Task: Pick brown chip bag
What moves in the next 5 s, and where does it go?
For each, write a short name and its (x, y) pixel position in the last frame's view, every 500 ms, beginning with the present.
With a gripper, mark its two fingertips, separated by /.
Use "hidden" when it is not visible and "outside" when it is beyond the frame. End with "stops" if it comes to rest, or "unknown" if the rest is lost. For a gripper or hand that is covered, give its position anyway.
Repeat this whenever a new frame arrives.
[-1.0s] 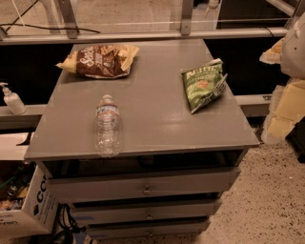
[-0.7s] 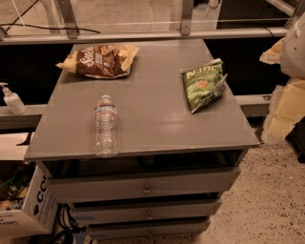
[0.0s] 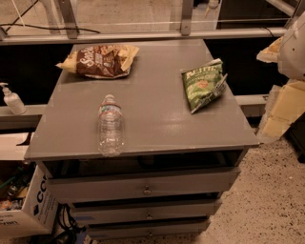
robot gripper: (264, 139)/(258, 58) (236, 134)/(237, 58) (173, 120)/(183, 61) (158, 113)/(169, 56) (153, 112)/(167, 56) (150, 104)/(171, 54) (147, 89)/(172, 44) (136, 77)/(162, 38) (122, 70)/(149, 37) (111, 69)/(137, 40) (108, 70)/(130, 44)

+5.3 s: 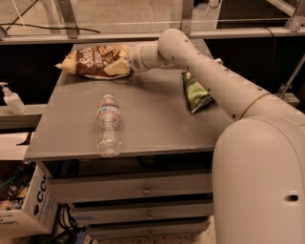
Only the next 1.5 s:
robot gripper: (106, 71)/(126, 47) (108, 66)/(118, 50) (112, 57)/(117, 47) (115, 51)/(119, 43)

